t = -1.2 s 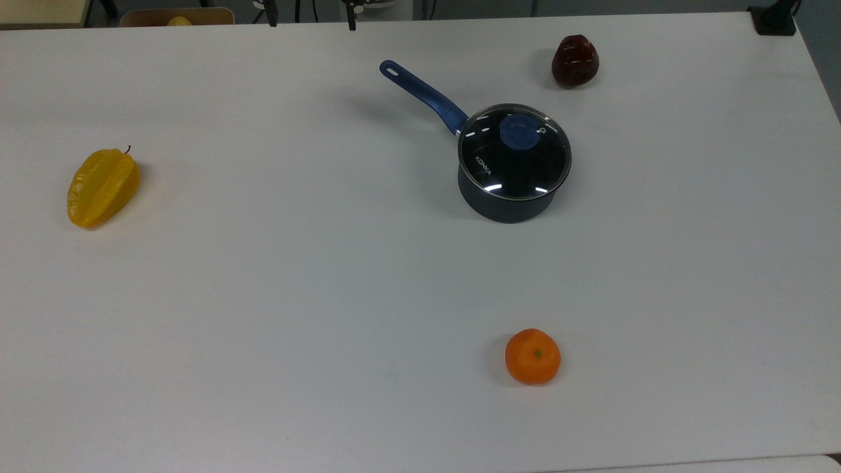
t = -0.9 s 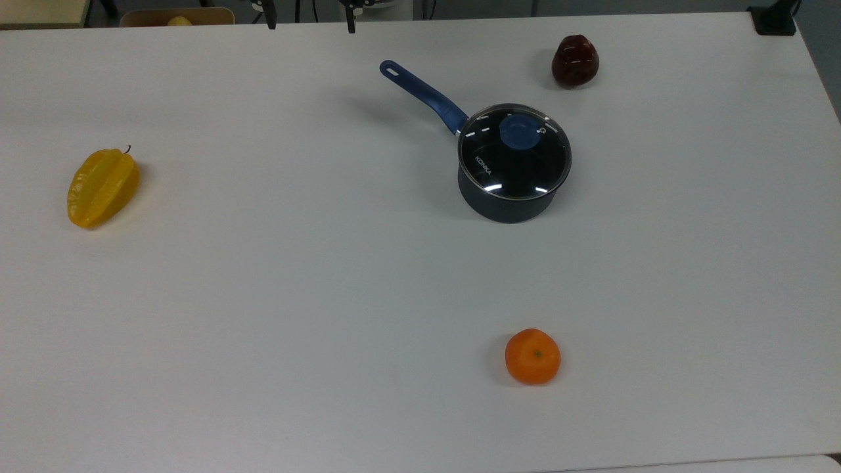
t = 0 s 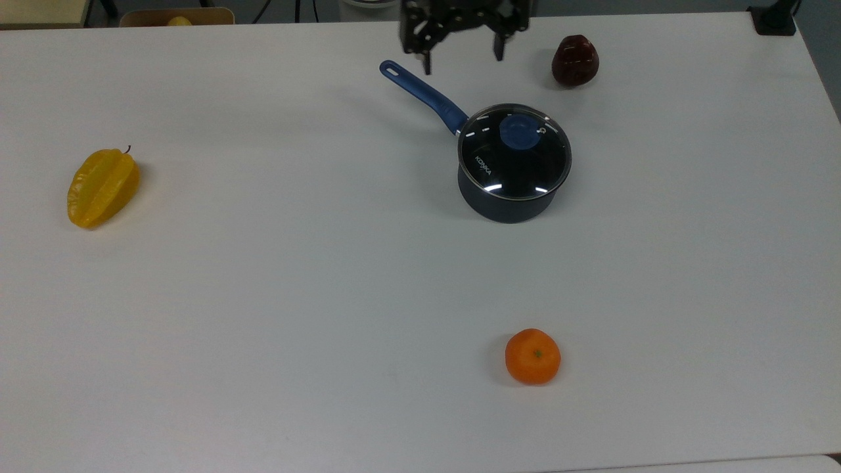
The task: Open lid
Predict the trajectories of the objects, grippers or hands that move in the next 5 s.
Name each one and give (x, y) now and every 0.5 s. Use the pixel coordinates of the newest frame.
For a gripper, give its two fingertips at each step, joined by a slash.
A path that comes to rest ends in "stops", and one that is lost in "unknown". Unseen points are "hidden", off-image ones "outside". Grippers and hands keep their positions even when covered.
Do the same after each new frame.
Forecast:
glass lid with blue knob: (514, 151) (514, 151) (514, 151) (513, 152) (513, 150) (516, 141) (425, 146) (316, 161) (317, 188) stops
black two-finger gripper: (427, 74)/(499, 60) (473, 117)/(540, 104) (486, 137)/(545, 125) (494, 139)/(538, 131) (497, 135)/(540, 129) (501, 124)/(544, 119) (406, 127)/(451, 127) (292, 139)/(339, 146) (296, 170)/(338, 175) stops

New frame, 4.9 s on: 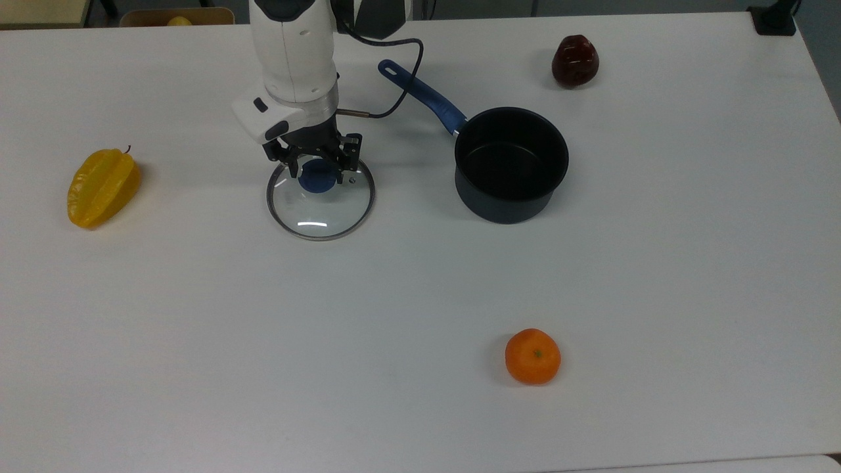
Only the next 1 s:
black two-finger gripper: (294, 176)/(339, 181) (280, 168)/(342, 176) (286, 116)/(358, 124)

